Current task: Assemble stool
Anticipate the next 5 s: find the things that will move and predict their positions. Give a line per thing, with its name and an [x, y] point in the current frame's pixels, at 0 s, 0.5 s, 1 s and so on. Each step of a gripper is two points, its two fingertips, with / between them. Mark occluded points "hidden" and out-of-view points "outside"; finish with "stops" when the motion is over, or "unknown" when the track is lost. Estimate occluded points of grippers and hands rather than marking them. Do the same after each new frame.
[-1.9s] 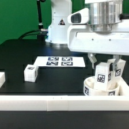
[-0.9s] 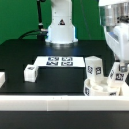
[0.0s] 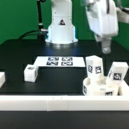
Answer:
white tagged stool leg: [31, 73] [31, 73] [31, 73] [31, 73] [31, 73] [31, 73] [31, 73] [31, 73] [31, 73] [31, 73] [33, 69]
gripper: [101, 48]/[105, 52] [94, 47]/[98, 51] [62, 50]/[68, 53] [47, 53]/[53, 56] [40, 58]/[56, 61] [36, 61]/[57, 62] [18, 66]/[40, 67] [21, 66]/[41, 67] [19, 69]/[39, 68] [19, 69]/[39, 70] [19, 71]/[39, 73]

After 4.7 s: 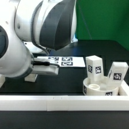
white tagged stool leg: [31, 73] [34, 67] [38, 62] [41, 56] [46, 55] [51, 54] [58, 55] [67, 60] [79, 64] [83, 66] [94, 67]
gripper: [19, 70]/[39, 72] [22, 73]/[38, 74] [25, 75]/[35, 76] [34, 58]/[45, 59] [40, 53]/[51, 54] [47, 50]/[59, 51] [50, 52]/[62, 53] [61, 50]/[73, 51] [73, 54]/[85, 56] [84, 57]/[96, 59] [90, 58]/[101, 60]

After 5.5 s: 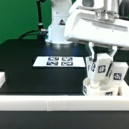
white tagged stool leg: [99, 69] [100, 70] [98, 72] [98, 75] [100, 75] stops
gripper: [96, 60]/[107, 62] [96, 62]/[107, 64] [95, 63]/[106, 65] [95, 66]/[105, 68] [94, 64]/[108, 66] [96, 44]/[119, 47] [95, 47]/[117, 49] [95, 50]/[117, 50] [95, 55]/[108, 52] [96, 57]/[97, 52] [105, 65]/[102, 59]

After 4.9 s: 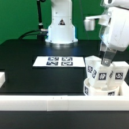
round white stool seat: [102, 88] [102, 88] [102, 88] [102, 88] [102, 88] [102, 88] [99, 90] [96, 90] [94, 90] [92, 91] [94, 91]
white tagged stool leg: [118, 75] [118, 75] [118, 75] [118, 75] [118, 75] [118, 75] [115, 77] [112, 79] [109, 81] [107, 82] [108, 82]
white tagged stool leg: [94, 70] [94, 70] [94, 70] [94, 70] [94, 70] [94, 70] [91, 71] [91, 71] [92, 71] [92, 71] [93, 72]
white tagged stool leg: [100, 76] [100, 76] [100, 76] [100, 76] [100, 76] [100, 76] [97, 76] [92, 76] [90, 75] [84, 77] [83, 78]
gripper: [106, 64]/[102, 58] [102, 67]/[100, 61] [101, 65]/[99, 60] [102, 64]/[99, 58] [100, 68]/[99, 62] [98, 72]/[97, 66] [93, 71]/[94, 67] [86, 69]/[93, 68] [85, 66]/[96, 68] [79, 68]/[92, 71] [81, 68]/[91, 73]

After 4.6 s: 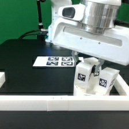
round white stool seat: [92, 91] [94, 91] [96, 91] [100, 91] [103, 90] [102, 89] stops
white tagged stool leg: [106, 82] [108, 82] [110, 82] [115, 81] [118, 77] [116, 73] stops
white tagged stool leg: [92, 72] [94, 72] [95, 72] [97, 72] [95, 72] [89, 73] stops
white tagged stool leg: [83, 77] [84, 78] [84, 78] [88, 79] [95, 79] [102, 79] stops
gripper: [80, 68]/[92, 71] [81, 69]/[91, 73] [87, 69]/[91, 74] [92, 72]/[88, 75] [103, 73]/[97, 76] [109, 73]/[102, 76] [117, 60]/[106, 65] [112, 58]/[113, 60] [98, 58]/[119, 57] [88, 59]/[115, 58] [85, 60]/[111, 58]

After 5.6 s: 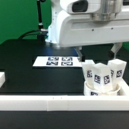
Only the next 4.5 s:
white tagged stool leg: [116, 73] [116, 73] [116, 73] [116, 73] [116, 74] [116, 73] [116, 73] [116, 71] [112, 69] [107, 69]
white tagged stool leg: [89, 73] [89, 73] [89, 73] [89, 73] [88, 73] [89, 73] [90, 72] [90, 73] [90, 75] [90, 77]
white tagged stool leg: [102, 79] [102, 79] [102, 79] [101, 79] [101, 79] [102, 79] [105, 79] [108, 80] [111, 81] [114, 82]
gripper: [84, 60]/[109, 58] [89, 63]/[112, 59] [92, 70]/[115, 67] [91, 72]/[114, 69] [96, 72]/[108, 71] [95, 71]/[108, 72] [97, 69]/[107, 74] [105, 69]/[110, 75] [110, 70]/[107, 75] [115, 71]/[110, 75]

